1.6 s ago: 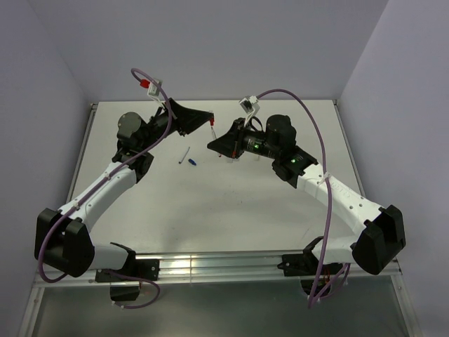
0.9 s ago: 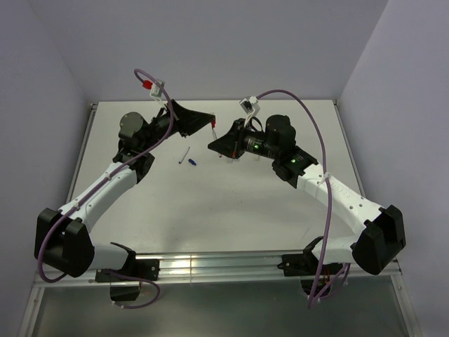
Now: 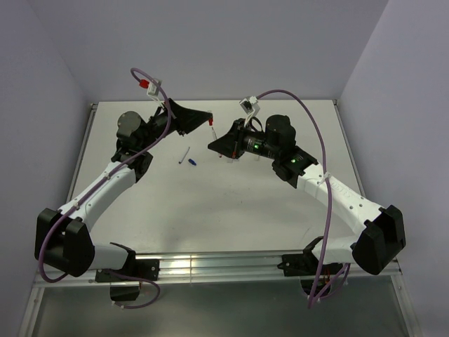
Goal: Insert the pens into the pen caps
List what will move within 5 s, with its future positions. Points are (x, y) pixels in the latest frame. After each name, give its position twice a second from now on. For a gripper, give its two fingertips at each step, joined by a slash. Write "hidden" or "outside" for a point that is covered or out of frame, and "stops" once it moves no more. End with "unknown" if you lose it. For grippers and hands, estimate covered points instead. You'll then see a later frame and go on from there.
red pen cap: (210, 119) (212, 120) (213, 121) (220, 126) (224, 133) (229, 140) (233, 147) (235, 144) (240, 134) (235, 136) (233, 134)
white pen with red tip: (216, 142) (216, 142) (217, 141) (224, 145) (228, 151) (232, 157) (235, 165) (237, 161) (240, 152) (236, 154) (235, 152)
robot's left gripper: (210, 114)/(210, 114) (212, 116)/(212, 116) (213, 117)/(213, 117) (220, 124)/(221, 124) (225, 130)/(225, 130) (231, 137)/(231, 138) (235, 147)/(235, 147) (236, 148)/(238, 152) (220, 130)/(228, 141) (237, 117)/(244, 129) (241, 124)/(245, 133)
robot's right gripper: (209, 145)/(210, 145) (209, 145)/(210, 145) (210, 144)/(210, 144) (217, 146)/(217, 146) (220, 151)/(220, 151) (223, 159)/(223, 158) (226, 168)/(226, 167) (228, 162)/(228, 161) (229, 154)/(229, 153) (225, 157)/(225, 156) (224, 155)/(225, 154)

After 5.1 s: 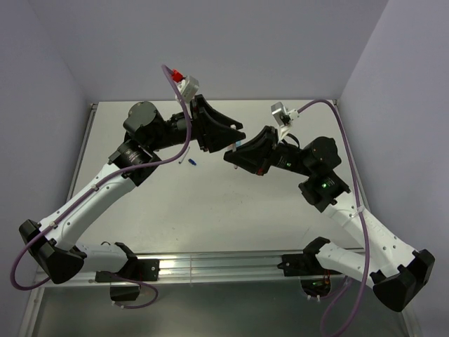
red pen cap: (233, 133) (232, 133) (231, 133) (232, 136) (233, 137) (236, 143) (238, 148) (238, 143) (240, 141) (242, 140) (243, 142)
white pen with red tip: (234, 152) (234, 151) (233, 151) (235, 153) (236, 153) (238, 160) (242, 164) (243, 159) (245, 157) (247, 157) (248, 159)
robot's left gripper: (241, 125)/(244, 133) (242, 129)/(243, 131) (242, 131)/(243, 133) (242, 133)/(243, 135) (242, 131)/(244, 132) (248, 139)/(250, 142) (250, 146)/(251, 149) (249, 140)/(250, 142) (250, 137)/(252, 139) stops
robot's right gripper: (224, 155)/(224, 154) (223, 155)/(224, 154) (223, 154)/(223, 153) (227, 155)/(227, 154) (227, 154)/(228, 153) (228, 161)/(228, 160) (233, 167)/(233, 165) (234, 162)/(234, 161) (236, 158)/(237, 157) stops

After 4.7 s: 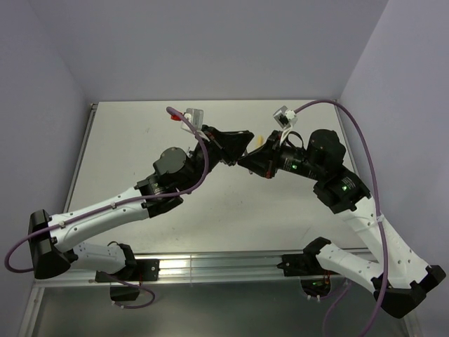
red pen cap: (243, 140) (243, 144) (227, 121) (218, 136) (216, 144) stops
white pen with red tip: (248, 157) (249, 160) (230, 135) (220, 148) (215, 154) stops
robot's left gripper: (252, 137)/(254, 137) (248, 138)/(250, 139) (230, 117)/(232, 116) (216, 141)/(218, 141) (212, 142)/(219, 141) (205, 135)/(213, 135) (185, 141)/(191, 141) (184, 143)/(191, 141) (181, 145)/(190, 145) (182, 149)/(189, 150) (185, 150)/(185, 150)
robot's right gripper: (238, 157)/(239, 156) (236, 154)/(240, 151) (251, 146)/(263, 141) (252, 149)/(265, 146) (251, 150)/(264, 147) stops

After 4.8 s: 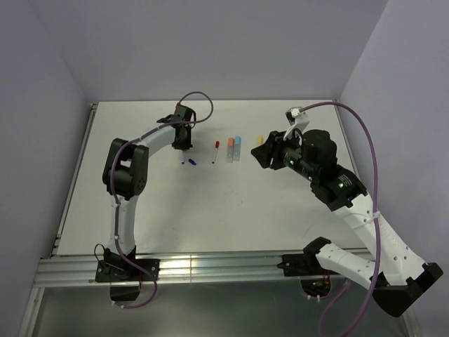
white pen with blue tip: (183, 154) (197, 148) (211, 141) (223, 137) (229, 138) (232, 137) (241, 138) (253, 141) (256, 143) stops
robot's left gripper: (184, 150)/(185, 150) (184, 149)/(184, 149) (199, 116)/(199, 116) (222, 126)/(222, 126) (229, 127)/(229, 127) (229, 126)/(230, 126) (197, 113)/(207, 108) (184, 143)/(190, 137) (184, 158)/(191, 152) (187, 161)/(193, 155) (188, 162)/(191, 159)
robot's right gripper: (252, 150)/(262, 148) (247, 153)/(257, 150) (225, 155)/(232, 152) (218, 147)/(224, 144) (219, 143)/(223, 141) (222, 141)/(223, 141) (230, 141)/(231, 141) (245, 143)/(247, 143) (247, 147)/(248, 147) stops

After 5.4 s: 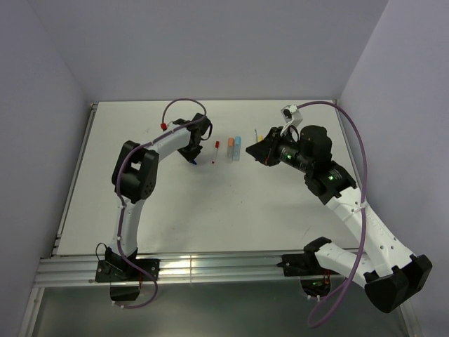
white pen with blue tip: (255, 145) (252, 146) (238, 139) (231, 141) (225, 145) (223, 147) (223, 147) (225, 147) (228, 146) (234, 145) (236, 145)
blue pen cap: (193, 161) (208, 125) (214, 110) (215, 118) (216, 119) (219, 122) (221, 123) (222, 124) (225, 126) (232, 127) (236, 128)
robot's left gripper: (190, 161)/(191, 160) (207, 120)/(209, 120) (216, 103)/(217, 103) (215, 112)/(215, 112) (214, 112)/(214, 112) (221, 117)/(221, 117) (221, 118)/(221, 118) (222, 119)/(223, 119) (225, 121)/(225, 121) (233, 122)/(233, 122) (239, 123)/(240, 123)
robot's right gripper: (247, 149)/(249, 148) (243, 150)/(243, 150) (225, 142)/(226, 141) (221, 145)/(222, 145) (214, 152)/(215, 151) (214, 152)/(215, 152) (214, 152)/(215, 152) (215, 153)/(215, 152) (217, 152)/(218, 151) (224, 148)/(225, 147) (230, 148)/(231, 147)

